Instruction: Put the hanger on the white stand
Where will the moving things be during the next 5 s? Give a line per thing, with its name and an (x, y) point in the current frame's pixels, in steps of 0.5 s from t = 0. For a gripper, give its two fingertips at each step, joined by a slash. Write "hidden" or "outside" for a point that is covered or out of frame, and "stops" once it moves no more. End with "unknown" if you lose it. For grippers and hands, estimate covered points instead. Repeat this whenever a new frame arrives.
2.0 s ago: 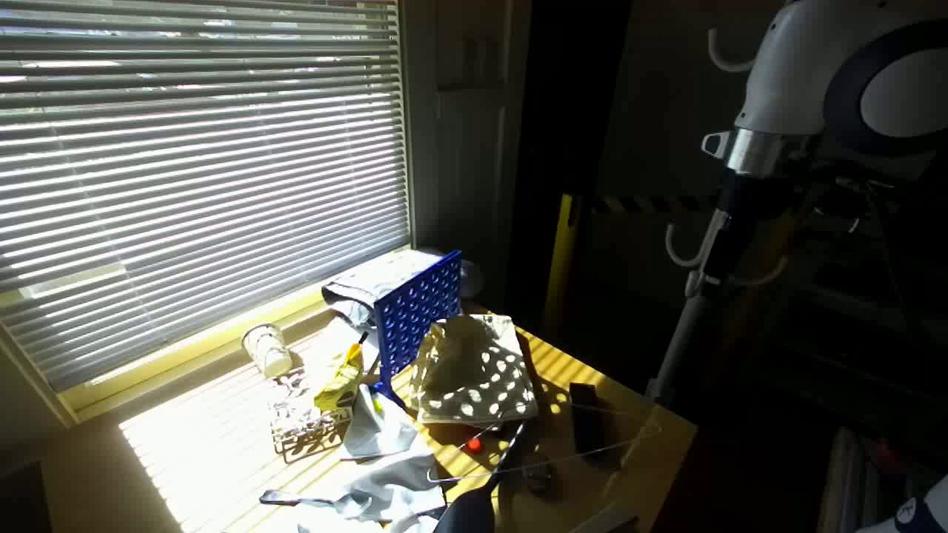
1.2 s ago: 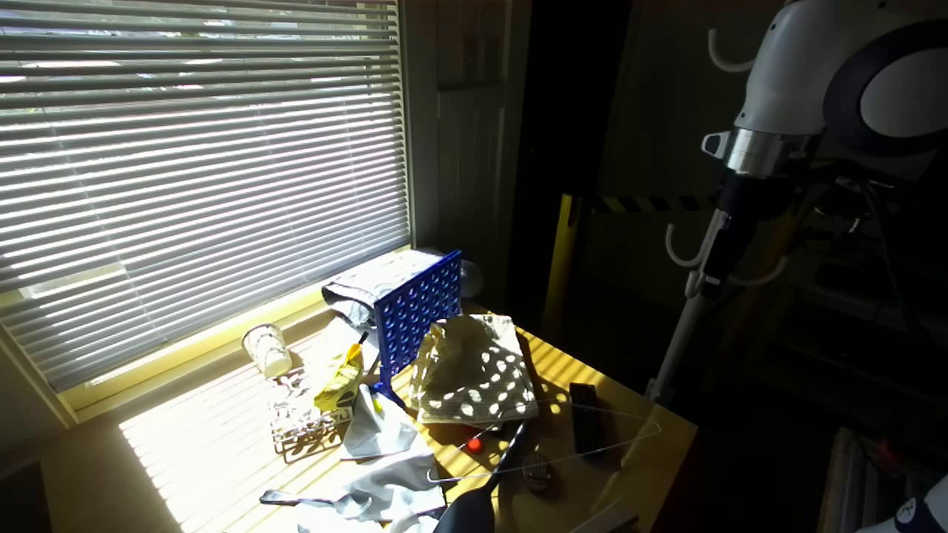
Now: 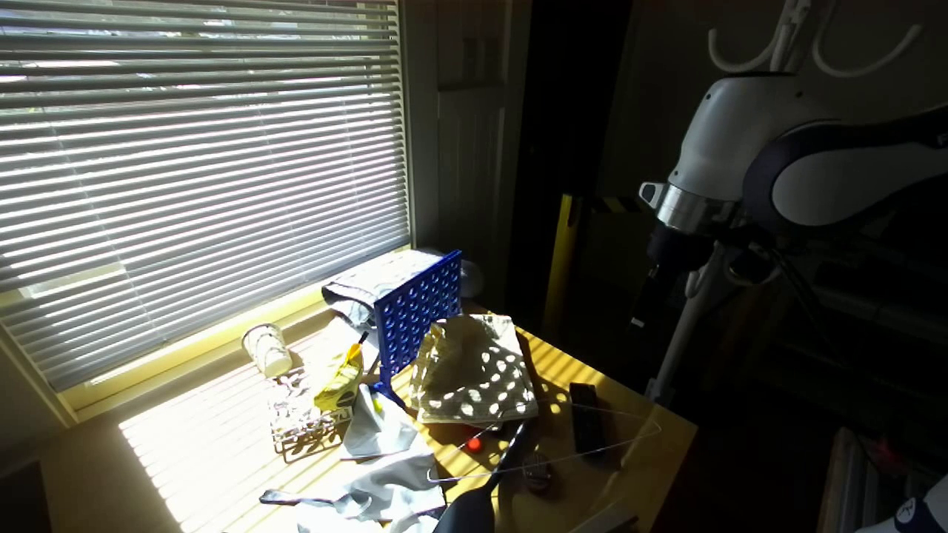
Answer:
robot gripper: (634, 329)/(661, 329) (617, 354)/(644, 356) (609, 352)/(635, 360) (590, 360)/(618, 366) (573, 370)/(603, 374) (573, 390)/(603, 393) (561, 383)/(592, 382) (540, 379)/(573, 380) (522, 382)/(556, 383) (512, 377)/(544, 379) (519, 383)/(550, 385)

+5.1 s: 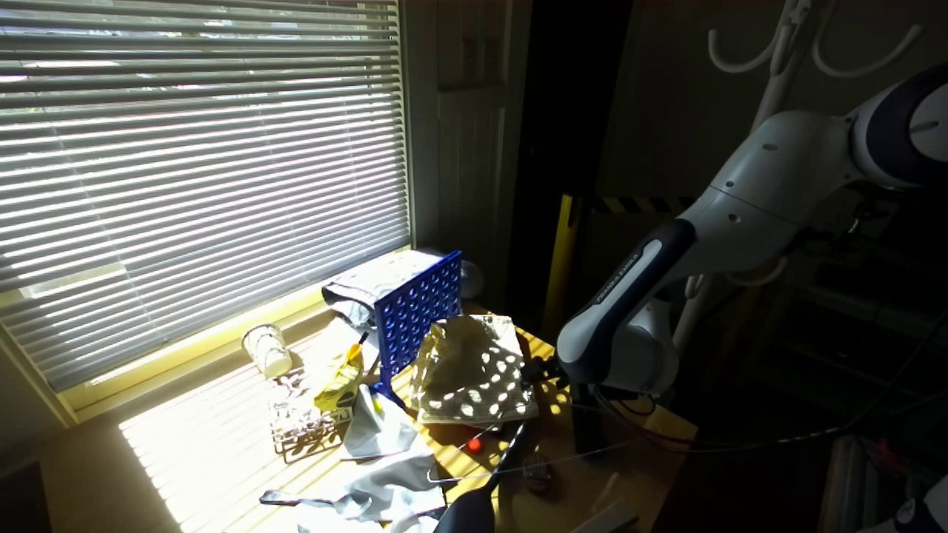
white wire hanger: (539, 435) (539, 435) (539, 435) (539, 435) (537, 433) (536, 429) (536, 429) (535, 429) (527, 424) (521, 412) (521, 382)
robot gripper: (520, 383)/(551, 386) (523, 390)/(554, 393) (528, 396)/(558, 398) (536, 399)/(559, 401) (541, 399)/(551, 402) (544, 400)/(548, 403) (544, 402)/(548, 405) (546, 410)/(550, 413) (546, 409)/(551, 412) (541, 391)/(546, 394) (545, 363)/(550, 366)

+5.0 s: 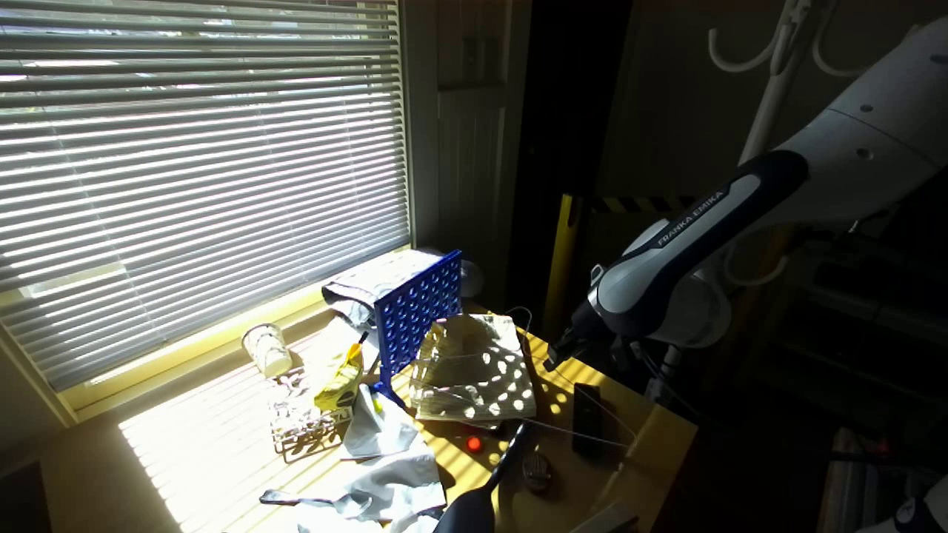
white wire hanger: (521, 382) (533, 332) (552, 286) (575, 251) (598, 215) (624, 179) (645, 157) (649, 150) (666, 136) (685, 126) (696, 121)
robot gripper: (545, 363)/(550, 366) (563, 311)/(568, 314) (590, 269)/(592, 272) (612, 237)/(615, 241) (635, 204)/(638, 208) (662, 171)/(665, 175) (688, 151)/(691, 156) (692, 143)/(694, 147) (711, 129)/(714, 134) (730, 118)/(733, 122) (741, 111)/(744, 116)

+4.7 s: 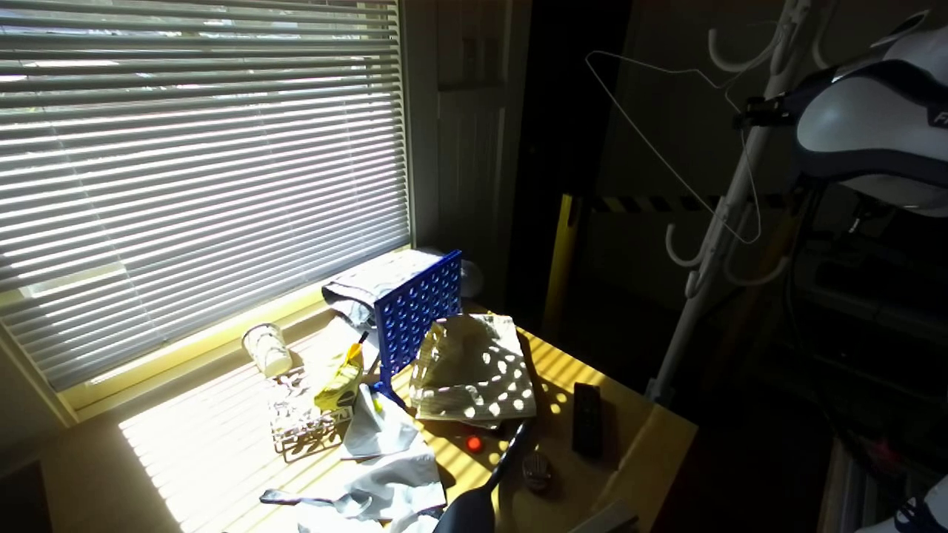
white wire hanger: (692, 123) (699, 120) (707, 128) (713, 139) (711, 155) (714, 160) (725, 166) (731, 169) (727, 168) (734, 168) (744, 169)
robot gripper: (736, 114)/(739, 118) (743, 110)/(746, 114) (748, 117)/(751, 121) (750, 126)/(753, 130) (745, 137)/(748, 142) (746, 140)/(749, 146) (735, 141)/(737, 152) (714, 150)/(734, 159) (702, 156)/(736, 162) (708, 159)/(741, 165) (716, 164)/(743, 170)

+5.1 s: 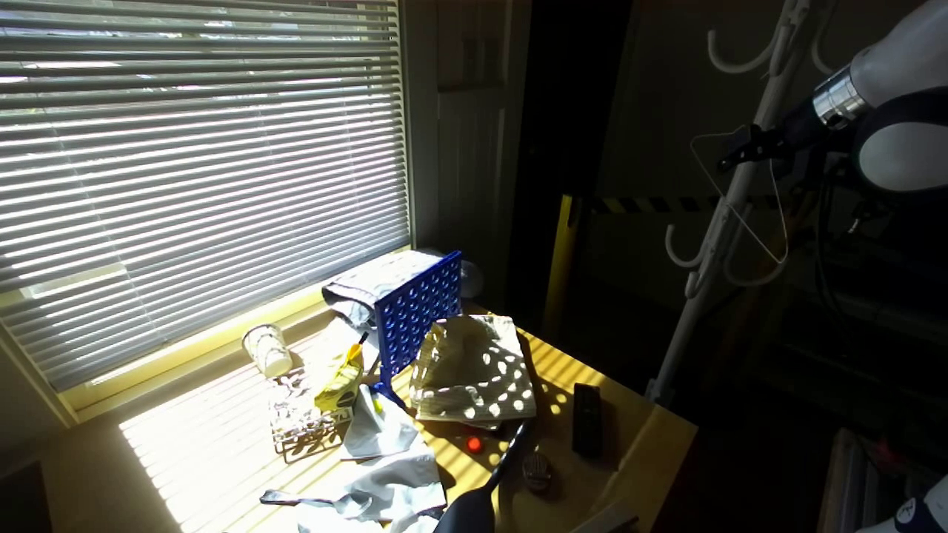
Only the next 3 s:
robot gripper: (718, 166)/(744, 172) (725, 175)/(744, 169) (715, 174)/(753, 171) (704, 165)/(754, 166) (656, 177)/(703, 182) (595, 207)/(635, 211) (550, 243)/(587, 247)

